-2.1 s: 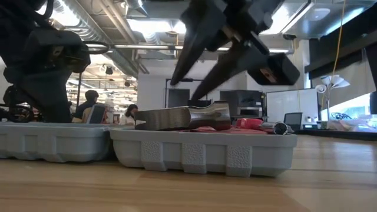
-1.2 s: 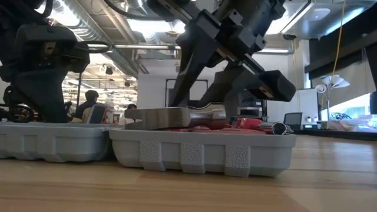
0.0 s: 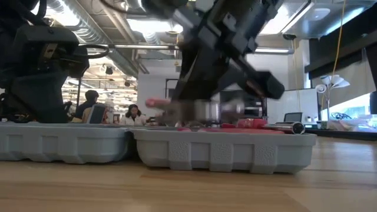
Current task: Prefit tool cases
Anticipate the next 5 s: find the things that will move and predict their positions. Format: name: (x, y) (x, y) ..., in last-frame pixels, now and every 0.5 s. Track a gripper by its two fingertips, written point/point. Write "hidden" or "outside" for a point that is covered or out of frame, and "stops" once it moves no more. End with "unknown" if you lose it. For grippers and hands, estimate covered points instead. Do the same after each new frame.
claw hammer with red handle: (193, 110) (272, 64) (323, 98) (364, 130) (365, 139) stops
robot's left gripper: (66, 131)/(66, 131) (58, 132)/(58, 132) (58, 132)/(58, 132) (56, 133)/(56, 133) (56, 133)/(56, 133) (53, 135)/(53, 135) (63, 134)/(63, 134) (68, 134)/(68, 134) (54, 138)/(54, 138) (49, 139)/(49, 139) (50, 139)/(50, 139)
robot's right gripper: (177, 112)/(180, 114) (258, 71)/(260, 72) (372, 106)/(374, 107) (375, 139)/(376, 140) outside (372, 131)/outside (325, 75)/(340, 86) (260, 68)/(277, 83) (228, 85)/(246, 95) (236, 88)/(275, 109) (237, 117)/(269, 130)

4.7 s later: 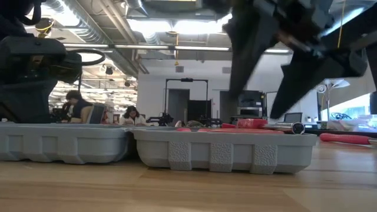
red-handled bit screwdriver: (269, 125) (272, 125) (267, 116) (258, 101) (287, 99) (330, 108) (328, 125) (325, 135) (321, 140) (314, 141) (308, 141)
small red tool: (229, 126) (228, 126) (223, 126) (217, 126) stops
robot's left gripper: (49, 139)/(49, 139) (55, 139)/(55, 139) (58, 138)/(58, 138) (59, 138)/(59, 138) (59, 138)/(59, 138) (52, 139)/(52, 139) (55, 138)/(55, 138) stops
robot's right gripper: (237, 102)/(274, 120) (242, 124)/(270, 133) (253, 137)/(266, 140) (256, 131)/(257, 131) (277, 97)/(278, 97) (338, 119)/(338, 119) (324, 136)/(325, 136) (319, 142)/(321, 143) (317, 142)/(323, 143) (306, 128)/(311, 129) (292, 120)/(294, 121)

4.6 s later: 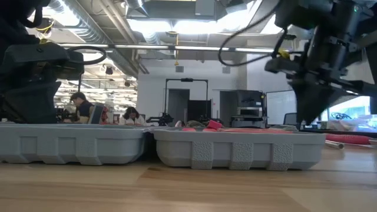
grey plastic tool case: (161, 146) (161, 146) (161, 146) (161, 146) (161, 146) (161, 146) (161, 146) (161, 146) (160, 146) (167, 147) (173, 148)
red-handled bit screwdriver: (312, 141) (307, 141) (301, 141) (296, 141) (303, 141) (309, 141) (309, 141) (309, 141) (309, 141) hidden hidden
robot's left gripper: (57, 138)/(57, 138) (57, 138)/(57, 138) (58, 137)/(58, 137) (58, 137)/(58, 137) (60, 136)/(60, 136) (68, 131)/(68, 131) (65, 133)/(65, 133) (64, 133)/(64, 133) (64, 133)/(64, 133) (72, 125)/(72, 125) (77, 116)/(77, 116)
robot's right gripper: (299, 123)/(305, 124) (290, 124)/(291, 124) (292, 142)/(292, 142) (304, 144)/(304, 144) (285, 130)/(285, 130) (215, 91)/(215, 91) (192, 108)/(217, 115) (199, 124)/(222, 129) (208, 128)/(214, 129) (232, 93)/(232, 93) (266, 99)/(266, 99)

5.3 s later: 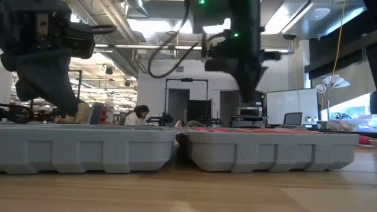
robot's left gripper: (74, 110)/(74, 110) (65, 104)/(65, 104) (63, 108)/(63, 108) (63, 106)/(63, 106) (63, 104)/(63, 104) stops
robot's right gripper: (247, 100)/(247, 100) (245, 113)/(246, 113) (239, 121)/(242, 121) (247, 130)/(248, 130) (255, 136)/(255, 136) (262, 139)/(262, 139) (228, 122)/(228, 122) (237, 138)/(237, 138) (243, 139)/(243, 139) (256, 140)/(256, 140) (248, 139)/(248, 139)

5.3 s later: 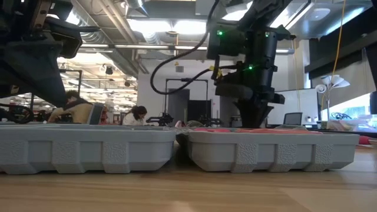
grey plastic tool case: (177, 149) (177, 149) (177, 149) (177, 149) (177, 149) (177, 149) (187, 151) (220, 153) (254, 153) (253, 153) (249, 152)
robot's left gripper: (66, 103)/(66, 103) (66, 105)/(66, 105) (66, 104)/(66, 104) (66, 104)/(66, 104) (66, 104)/(66, 104) (69, 105)/(69, 105) (67, 131)/(67, 131) (91, 149)/(91, 149) (122, 138)/(122, 138) (109, 140)/(109, 140) (112, 139)/(112, 139)
robot's right gripper: (249, 138)/(249, 138) (254, 136)/(254, 136) (262, 137)/(262, 137) (270, 138)/(270, 138) (257, 129)/(257, 129) (225, 89)/(225, 89) (152, 65)/(160, 74) (173, 92)/(190, 104) (195, 110)/(214, 121) (198, 130)/(218, 137) (205, 144)/(211, 146)

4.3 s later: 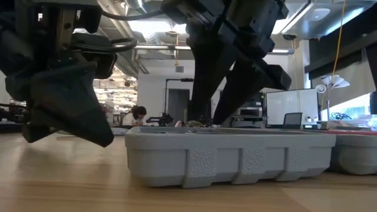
grey plastic tool case: (254, 153) (250, 152) (246, 151) (243, 150) (243, 150) (243, 150) (243, 150) (181, 150) (137, 158) (130, 160) (130, 160)
robot's left gripper: (110, 140)/(110, 140) (112, 140)/(112, 140) (108, 134)/(108, 134) (102, 82)/(102, 82) (138, 90)/(138, 90) (153, 110)/(153, 110) (150, 118)/(150, 118) (100, 146)/(100, 146) (35, 152)/(35, 152) (54, 141)/(54, 141) (70, 147)/(70, 147)
robot's right gripper: (197, 114)/(216, 122) (197, 143)/(217, 148) (203, 139)/(204, 139) (204, 96)/(204, 96) (268, 80)/(269, 80) outside (364, 136)/(364, 136) (290, 144)/(290, 144) (261, 135)/(261, 135) (279, 101)/(279, 101) (298, 159)/(298, 159)

